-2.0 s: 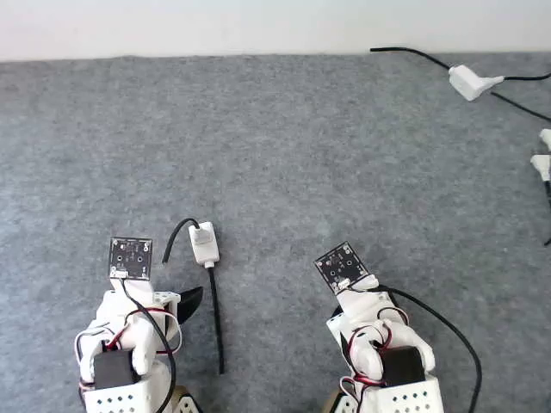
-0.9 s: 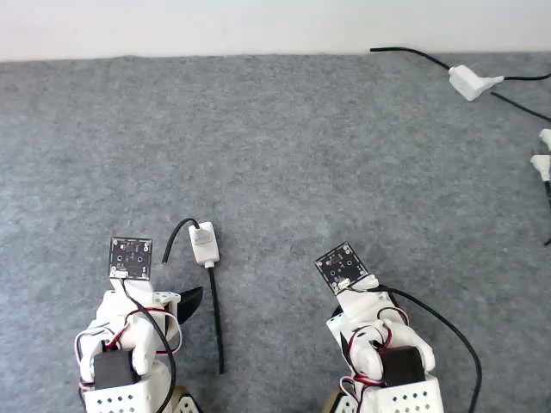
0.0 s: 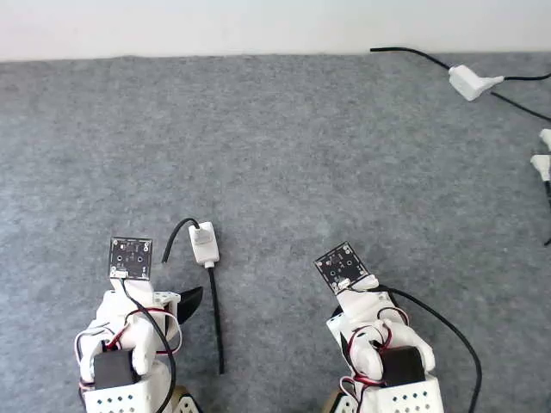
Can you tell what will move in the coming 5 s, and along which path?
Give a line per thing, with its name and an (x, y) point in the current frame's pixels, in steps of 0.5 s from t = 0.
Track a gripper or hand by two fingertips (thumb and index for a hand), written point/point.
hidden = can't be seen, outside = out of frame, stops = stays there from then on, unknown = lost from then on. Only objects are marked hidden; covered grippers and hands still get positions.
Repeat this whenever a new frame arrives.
left gripper: (130, 279)/(202, 286) (127, 264)/(200, 272) (77, 236)/(154, 232) (58, 247)/(146, 247) (80, 246)/(156, 254) (100, 269)/(169, 276) (106, 274)/(174, 281) stops
right gripper: (337, 297)/(377, 280) (348, 290)/(387, 274) (392, 272)/(443, 265) (404, 263)/(462, 255) (400, 271)/(451, 264) (386, 285)/(433, 279) (381, 293)/(426, 285) stops
hand on the right: outside outside outside outside outside outside outside (224, 268)/(223, 225) (199, 242)/(198, 221) outside outside

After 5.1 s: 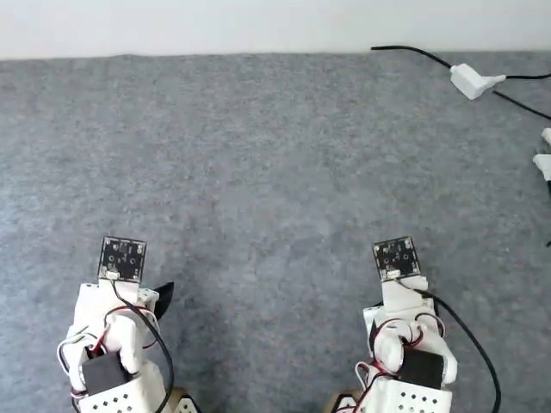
white socket with inserted plug and black cords: hidden (539, 102) (522, 93) stops
white socket with black cord: hidden hidden hidden hidden (498, 262) (351, 214) (343, 231) (287, 240) (276, 275) stops
white two-prong plug with black cord: (545, 181) (545, 181) (546, 184) (546, 208) (491, 241) (362, 192) (360, 225) (332, 225) (365, 255) stops
hand on the right: outside outside outside outside outside (418, 194)/(412, 188) (410, 247)/(399, 237) (356, 239)/(351, 228) (416, 253)/(414, 243) (385, 261)/(380, 249) (355, 268)/(346, 256)

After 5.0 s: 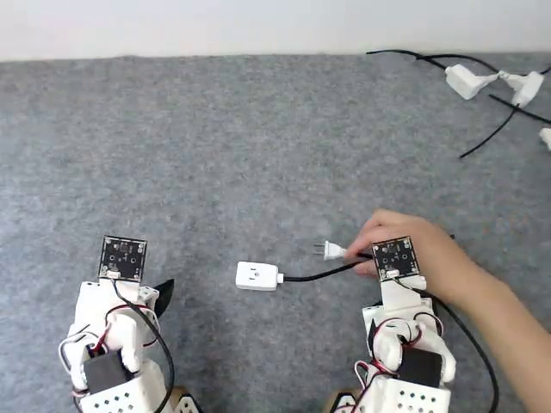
white socket with black cord: (276, 275) (275, 269) (282, 244) (278, 241) (290, 229) (256, 227) (254, 234) (248, 233) stops
left gripper: (106, 272)/(174, 279) (106, 272)/(174, 279) (106, 272)/(174, 279) (106, 272)/(174, 279) (106, 272)/(174, 279) (106, 272)/(174, 279) (106, 272)/(174, 279) (106, 272)/(174, 279) (106, 272)/(174, 279) (105, 270)/(172, 279) (121, 255)/(186, 272)
hand on the right: (355, 268)/(346, 256) (337, 254)/(333, 245) (320, 195)/(325, 170) (304, 183)/(305, 164) (294, 215)/(290, 188) (291, 260)/(263, 218) (311, 258)/(295, 235) (346, 267)/(338, 246) (358, 267)/(347, 247) outside outside

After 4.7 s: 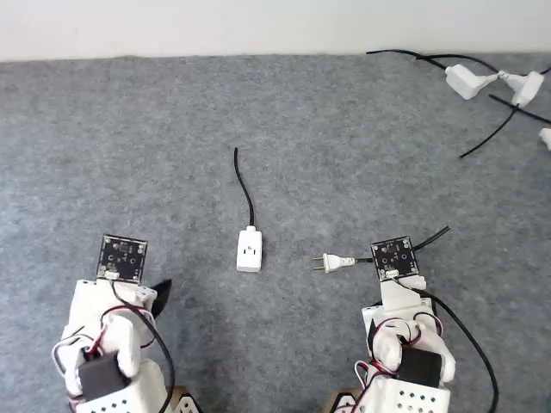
left gripper: (104, 269)/(171, 279) (132, 245)/(196, 268) (137, 241)/(201, 265) (138, 242)/(201, 266) (138, 244)/(201, 268) (140, 246)/(202, 272) (141, 248)/(202, 274) stops
right gripper: (381, 295)/(425, 287) (381, 293)/(425, 286) (363, 256)/(414, 235) (345, 267)/(377, 236) (327, 278)/(340, 238) (331, 281)/(332, 240) (340, 277)/(338, 241) (342, 275)/(340, 243) (343, 274)/(341, 244) (341, 276)/(338, 255) (342, 281)/(337, 264)

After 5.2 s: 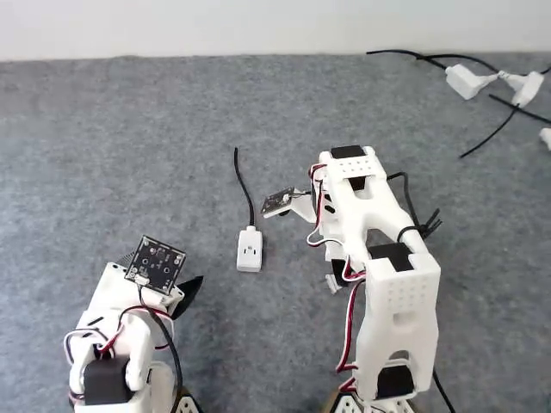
white two-prong plug with black cord: (364, 267) (364, 267) (363, 266) (363, 266) (363, 266) (363, 268) (360, 275) (358, 282) (356, 286) stops
right gripper: (343, 282)/(337, 267) (344, 282)/(339, 266) (348, 282)/(344, 262) (348, 293)/(345, 266) (349, 291)/(345, 265) (348, 291)/(345, 267) (345, 293)/(342, 273) (341, 295)/(339, 279) (338, 297)/(337, 283) stops

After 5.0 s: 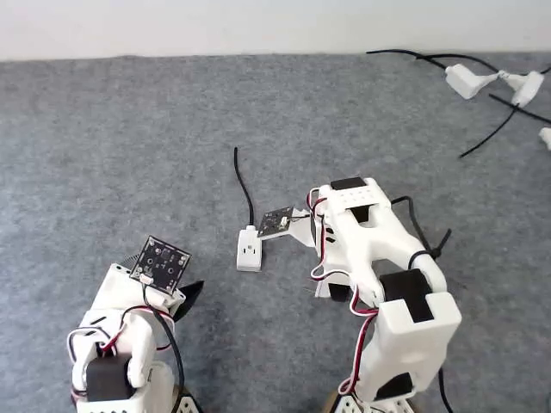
white two-prong plug with black cord: (355, 290) (363, 291) (357, 277) hidden hidden hidden hidden hidden hidden hidden hidden
left gripper: (146, 253)/(204, 281) (146, 254)/(205, 282) (145, 236)/(208, 267) (176, 223)/(242, 268) (192, 216)/(258, 267) (190, 210)/(255, 262) (193, 211)/(255, 265) (168, 221)/(230, 263) (100, 233)/(170, 247) (53, 244)/(128, 239) (57, 248)/(130, 244)
right gripper: (336, 295)/(336, 283) (342, 293)/(343, 281) (336, 278)/(338, 266) (304, 271)/(308, 260) (285, 282)/(289, 271) (283, 298)/(287, 287) (285, 309)/(289, 298) (275, 296)/(279, 285) (257, 265)/(260, 254) (239, 243)/(242, 232) (240, 242)/(241, 231)

